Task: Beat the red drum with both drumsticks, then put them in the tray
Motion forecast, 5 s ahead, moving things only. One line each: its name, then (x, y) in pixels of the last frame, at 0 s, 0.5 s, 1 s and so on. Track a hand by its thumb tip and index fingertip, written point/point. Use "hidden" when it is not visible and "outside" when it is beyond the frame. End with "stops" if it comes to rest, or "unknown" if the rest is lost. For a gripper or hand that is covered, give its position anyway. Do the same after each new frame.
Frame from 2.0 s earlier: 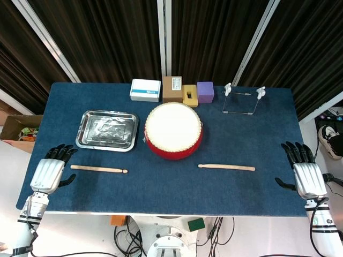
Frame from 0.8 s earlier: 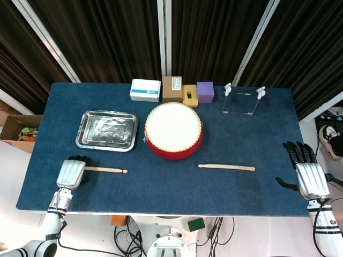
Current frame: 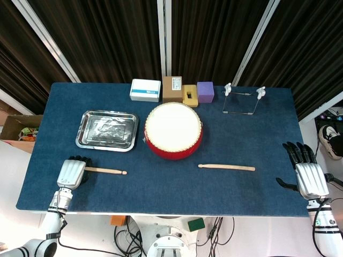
wooden drumstick: (99, 170) (100, 162) (109, 164) (116, 166) (114, 167) (113, 166) (110, 162) (111, 149) (124, 134) (127, 127) (136, 132)
wooden drumstick: (227, 167) (227, 167) (227, 167) (227, 167) (227, 167) (227, 166) (227, 163) (228, 157) (222, 130) (214, 126) (213, 121)
left robot hand: (88, 172)/(91, 164) (91, 167)/(92, 162) (99, 168)/(100, 162) (105, 169)/(107, 163) (104, 170)/(105, 164) (102, 169)/(103, 163) (99, 166)/(101, 160) (101, 154)/(101, 147) (114, 138)/(116, 131) (117, 132)/(118, 125) (124, 136)/(126, 129)
right robot hand: (276, 178)/(283, 144) (275, 178)/(281, 143) (265, 178)/(265, 152) (245, 174)/(244, 157) (241, 172)/(240, 160) (240, 171)/(239, 160) (241, 168)/(240, 158) (244, 161)/(243, 151) (239, 133)/(238, 123) (229, 129)/(226, 118) (229, 125)/(225, 114)

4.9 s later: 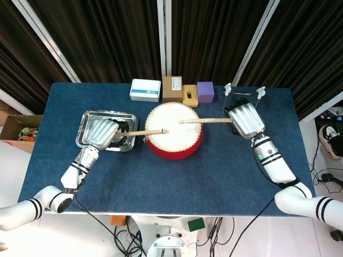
wooden drumstick: (138, 133) (130, 126) (140, 129) (126, 124) (101, 123) (94, 126) (94, 131) stops
wooden drumstick: (213, 120) (213, 125) (217, 118) (214, 120) (235, 120) (237, 124) (235, 126) (219, 125) (202, 124) (187, 122) (180, 120)
left robot hand: (126, 137)/(128, 130) (118, 130)/(120, 123) (129, 133)/(131, 126) (116, 128)/(118, 121) (91, 128)/(92, 121) (84, 132)/(86, 123) (84, 134)/(87, 117) (94, 135)/(97, 118) (110, 132)/(113, 116) (131, 128)/(135, 111) (140, 128)/(145, 114)
right robot hand: (229, 125)/(225, 114) (227, 128)/(223, 117) (232, 122)/(229, 110) (228, 124)/(225, 113) (251, 125)/(251, 114) (254, 129)/(253, 117) (251, 131)/(250, 119) (235, 130)/(232, 117) (218, 129)/(214, 114) (204, 126)/(199, 111) (196, 124)/(191, 109)

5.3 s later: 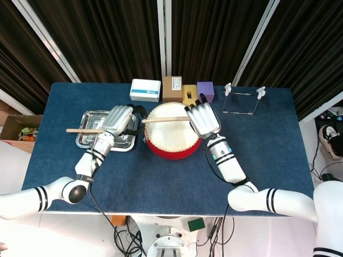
wooden drumstick: (175, 119) (168, 119) (165, 119) (165, 119) (163, 119) (160, 122) (147, 119) (107, 112) (89, 116) (85, 119) (95, 118)
left robot hand: (143, 127)/(147, 117) (145, 124)/(147, 116) (146, 124)/(148, 116) (146, 123)/(147, 116) (146, 124)/(147, 117) (144, 125)/(145, 118) (131, 122)/(131, 114) (98, 111)/(93, 99) (84, 115)/(81, 106) (81, 121)/(81, 114) (89, 123)/(90, 114)
right robot hand: (191, 123)/(186, 108) (182, 123)/(177, 109) (180, 123)/(175, 108) (180, 123)/(175, 109) (180, 124)/(175, 109) (181, 127)/(174, 100) (202, 121)/(196, 93) (224, 121)/(220, 92) (236, 126)/(235, 95) (244, 129)/(246, 98) (248, 130)/(251, 99)

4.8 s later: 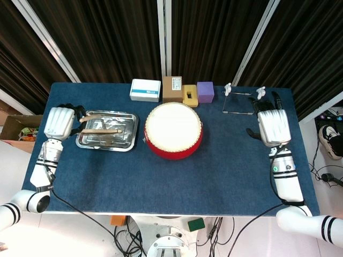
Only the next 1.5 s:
wooden drumstick: (91, 117) (101, 119) (111, 124) (124, 139)
left robot hand: (85, 123)/(85, 114) (96, 124)/(98, 115) (103, 124)/(104, 116) (100, 127)/(100, 117)

